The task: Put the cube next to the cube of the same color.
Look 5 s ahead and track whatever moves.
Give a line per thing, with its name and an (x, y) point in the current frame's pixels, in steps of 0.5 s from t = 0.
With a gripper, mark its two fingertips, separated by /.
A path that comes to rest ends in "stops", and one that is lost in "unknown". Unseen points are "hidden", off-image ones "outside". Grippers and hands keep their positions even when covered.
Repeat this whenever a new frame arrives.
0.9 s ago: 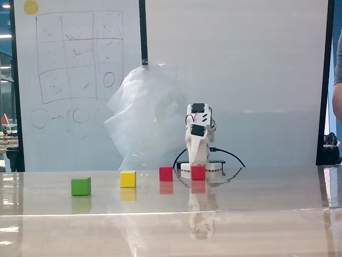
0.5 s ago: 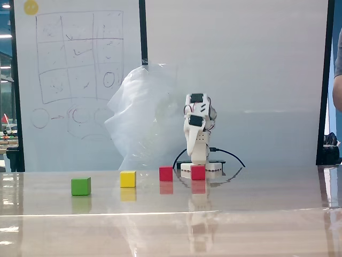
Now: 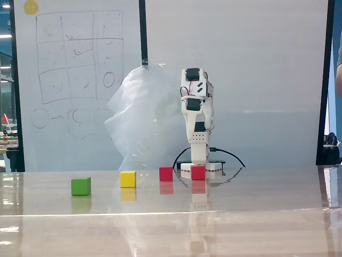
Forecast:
red cube: (198, 172) (198, 172) (198, 172) (198, 172) (198, 172) (189, 162) (175, 146) (157, 158) (143, 169) (145, 174) (145, 174)
white robot gripper: (189, 140)/(190, 141) (194, 147)/(195, 148) (198, 155)/(198, 158) (199, 167)/(199, 170) (199, 175)/(198, 175) (189, 166)/(190, 165) (175, 149)/(176, 149) (155, 162)/(158, 161) (140, 174)/(143, 172) (143, 177)/(147, 175) (147, 168)/(150, 167)

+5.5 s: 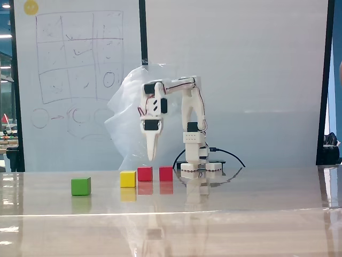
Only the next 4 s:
white robot gripper: (150, 160)/(154, 158) (182, 131)/(184, 131) (200, 139)/(201, 139) (198, 152)/(199, 152) (197, 160)/(198, 160) (196, 163)/(197, 163) stops

